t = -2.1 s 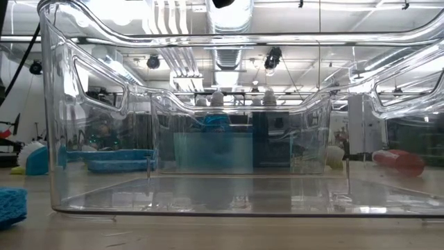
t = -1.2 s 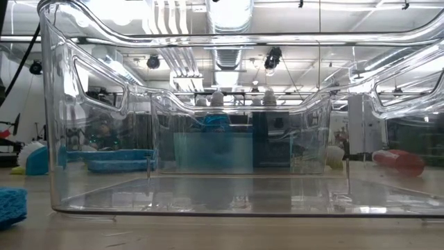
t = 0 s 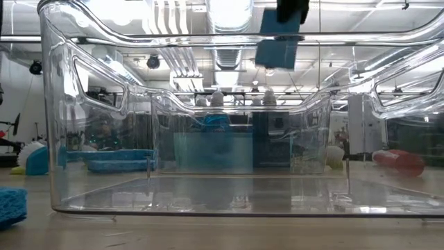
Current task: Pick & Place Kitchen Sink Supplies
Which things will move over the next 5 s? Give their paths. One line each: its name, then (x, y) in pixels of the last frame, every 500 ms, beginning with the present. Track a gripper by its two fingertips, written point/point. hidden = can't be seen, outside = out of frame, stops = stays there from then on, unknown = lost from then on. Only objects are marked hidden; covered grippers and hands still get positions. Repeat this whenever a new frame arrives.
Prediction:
light blue sponge: (278, 39) (275, 77) (275, 93) (275, 109) (275, 124) (274, 131) (272, 133) (273, 129) (275, 136) stops
robot's right gripper: (281, 25)/(280, 27) (274, 60)/(274, 61) (268, 69)/(268, 70) (270, 84)/(270, 85) (272, 103)/(271, 104) (270, 114)/(269, 115) (271, 114)/(271, 114) (272, 109)/(271, 110) (275, 106)/(272, 108) (274, 70)/(271, 75) (266, 22)/(266, 30)

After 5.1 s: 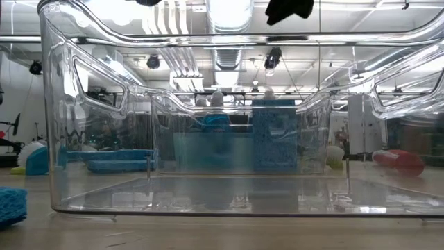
blue dish brush: (83, 158) (83, 158) (83, 158) (83, 158) (83, 158) (86, 141) (89, 120) (93, 99) (124, 49) (141, 12) hidden
robot's left gripper: outside (141, 43)/(147, 26) (104, 112)/(112, 102) (100, 138)/(107, 129) (93, 152)/(100, 146) (90, 156)/(93, 154) (93, 147)/(94, 146) (94, 107)/(94, 107) (123, 49)/(123, 47) (151, 3)/(151, 1) outside
robot's right gripper: (267, 16)/(268, 24) outside/(271, 3) outside/(271, 5) outside/(271, 5) outside/(271, 6) (268, 0)/(270, 5) (268, 0)/(270, 6) (268, 0)/(270, 5) outside outside outside

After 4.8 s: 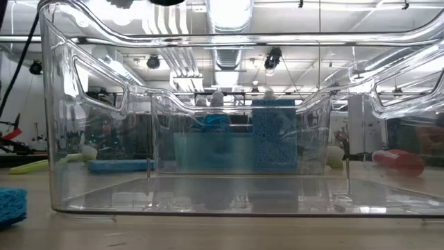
blue dish brush: hidden (222, 3) (241, 33) (248, 65) (252, 91) (251, 112) (250, 125) (249, 140) (251, 151) (255, 158) (258, 165)
robot's left gripper: outside outside (230, 35)/(230, 32) (232, 65)/(232, 63) (234, 94)/(234, 92) (236, 109)/(235, 108) (229, 123)/(228, 122) (231, 138)/(231, 137) (232, 143)/(232, 143) (233, 143)/(232, 142) (226, 125)/(225, 120)

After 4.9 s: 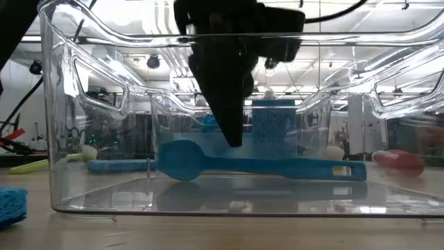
robot's left gripper: (230, 137)/(230, 133) (224, 54)/(224, 43) (225, 5)/outside outside outside (123, 61)/(117, 60) (96, 110)/(84, 107) (107, 132)/(86, 131) (104, 149)/(82, 152) (103, 159)/(88, 162) (97, 164)/(96, 164)
robot's right gripper: outside outside outside outside/(322, 8) (304, 22)/(315, 29) (296, 27)/(307, 34) stops

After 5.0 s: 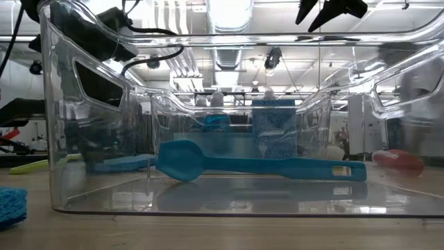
blue sponge with dark scouring pad: (124, 164) (144, 106) (164, 48) (180, 1) hidden hidden hidden hidden hidden hidden hidden
robot's left gripper: (97, 164)/(96, 164) (85, 134)/(85, 134) (106, 31)/(106, 31) outside outside outside outside outside outside outside outside
robot's right gripper: (296, 25)/(307, 32) (287, 2)/(295, 11) outside outside outside outside outside outside outside outside outside

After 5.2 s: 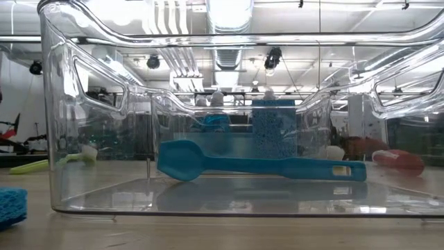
blue sponge with dark scouring pad: hidden hidden (214, 1) (221, 44) (220, 66) (225, 100) (218, 112) (216, 125) (214, 130) (215, 136) (216, 139)
robot's right gripper: outside outside outside (230, 31)/(231, 35) (225, 53)/(226, 55) (229, 86)/(230, 88) (221, 97)/(221, 98) (221, 113)/(221, 114) (217, 115)/(217, 116) (217, 116)/(217, 118) (217, 118)/(217, 120)

